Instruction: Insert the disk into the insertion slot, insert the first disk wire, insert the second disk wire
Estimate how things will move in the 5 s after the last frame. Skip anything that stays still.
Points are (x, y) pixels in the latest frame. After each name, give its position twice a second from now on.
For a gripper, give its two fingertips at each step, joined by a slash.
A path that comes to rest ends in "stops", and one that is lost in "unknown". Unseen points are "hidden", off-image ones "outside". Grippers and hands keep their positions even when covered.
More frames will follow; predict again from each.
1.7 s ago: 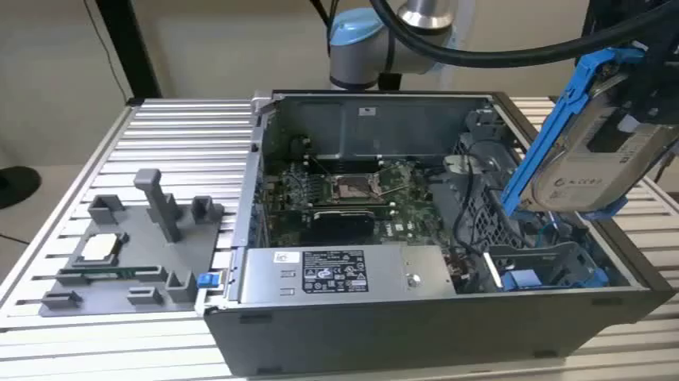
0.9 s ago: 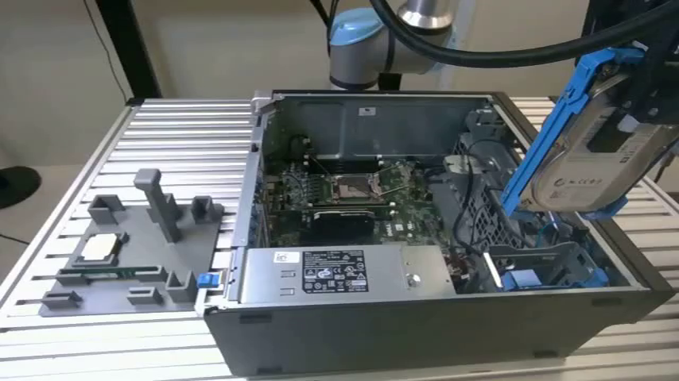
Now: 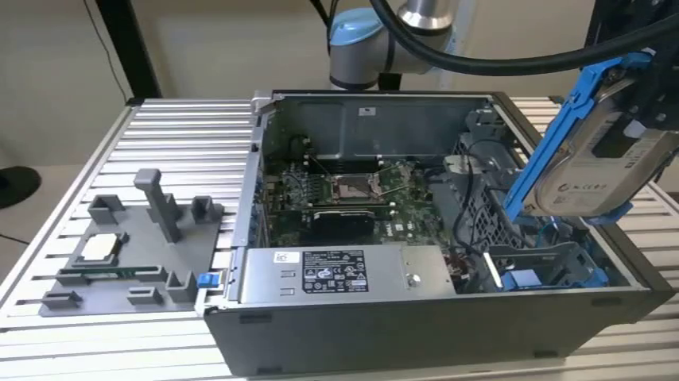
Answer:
hard disk in blue caddy: (603, 144) (606, 150) (606, 157) (602, 165) (600, 167) (599, 168) (598, 169) (595, 174) (591, 179) (588, 186) (584, 192)
gripper: (594, 145)/(594, 145) (599, 150)/(599, 150) (598, 158)/(598, 158) (595, 166)/(595, 166) (592, 171)/(592, 171) (591, 172)/(591, 172) (591, 172)/(591, 172) (590, 174)/(590, 174) (585, 181)/(585, 181) (581, 187)/(581, 187) (579, 191)/(579, 191)

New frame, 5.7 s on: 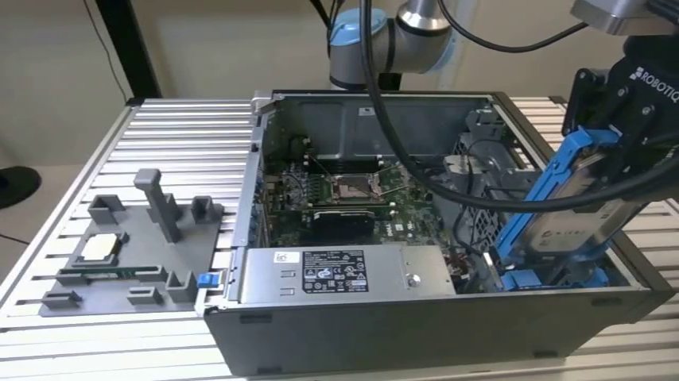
hard disk in blue caddy: (578, 200) (575, 205) (573, 208) (571, 211) (570, 212) (569, 213) (567, 215) (565, 219) (562, 223) (559, 228) (556, 235)
gripper: (575, 199)/(575, 199) (572, 204)/(572, 204) (571, 207)/(571, 207) (569, 210)/(569, 210) (567, 210)/(567, 210) (565, 210)/(565, 210) (563, 212)/(563, 212) (559, 215)/(559, 215) (555, 221)/(555, 221) (551, 227)/(551, 227) (547, 232)/(547, 232)

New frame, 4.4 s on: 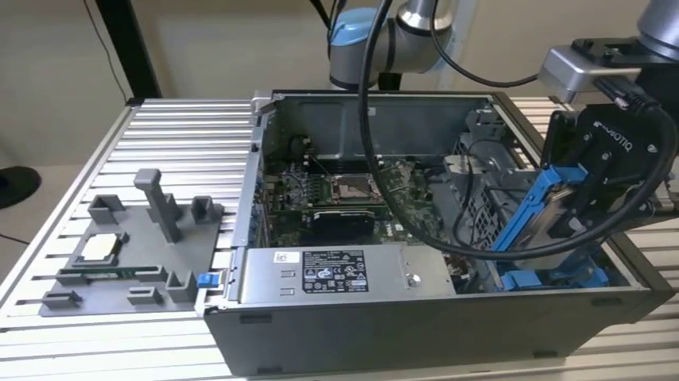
hard disk in blue caddy: (560, 226) (556, 233) (554, 238) (552, 240) (524, 282) stops
gripper: (551, 226)/(551, 226) (548, 231)/(548, 231) (544, 236)/(544, 236) (543, 232)/(548, 239) (530, 199)/(575, 263) (533, 194)/(578, 259) (540, 182)/(588, 247) (545, 173)/(596, 238) stops

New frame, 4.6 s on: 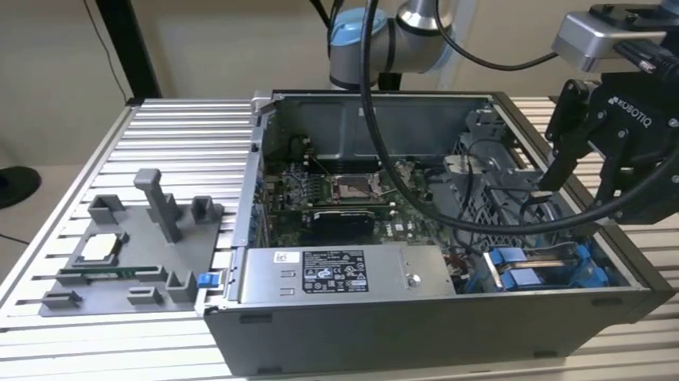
gripper: (545, 173)/(596, 238) (545, 172)/(596, 236) (539, 166)/(588, 227) (534, 165)/(581, 225) (529, 167)/(577, 226) (526, 168)/(577, 227) (526, 168)/(578, 227) (526, 168)/(578, 227) (527, 169)/(578, 227) (526, 168)/(577, 226) (524, 167)/(573, 225)

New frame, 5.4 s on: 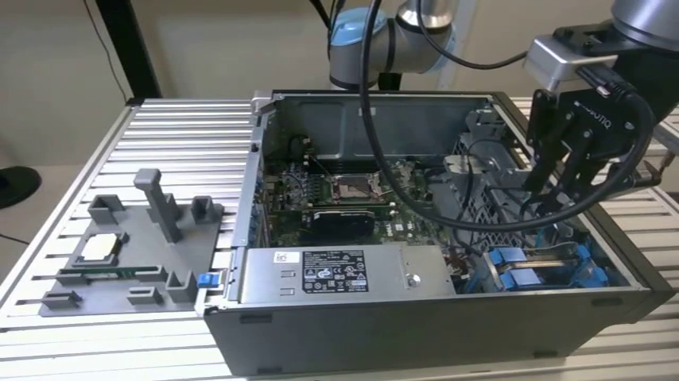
gripper: (523, 164)/(570, 223) (522, 160)/(568, 219) (522, 158)/(566, 217) (521, 156)/(565, 216) (521, 155)/(563, 215) (522, 158)/(559, 212) (534, 190)/(534, 190) (535, 191)/(535, 191) (535, 192)/(535, 192) (540, 198)/(540, 198) (547, 207)/(547, 207)

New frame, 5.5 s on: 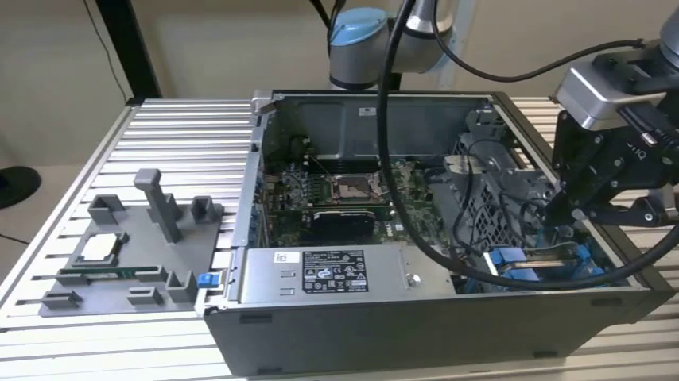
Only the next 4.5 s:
gripper: (557, 216)/(557, 216) (566, 223)/(566, 223) (572, 226)/(572, 226) (573, 226)/(573, 226) (573, 227)/(573, 227) (572, 227)/(572, 227) (570, 230)/(570, 230) (570, 234)/(570, 234) stops

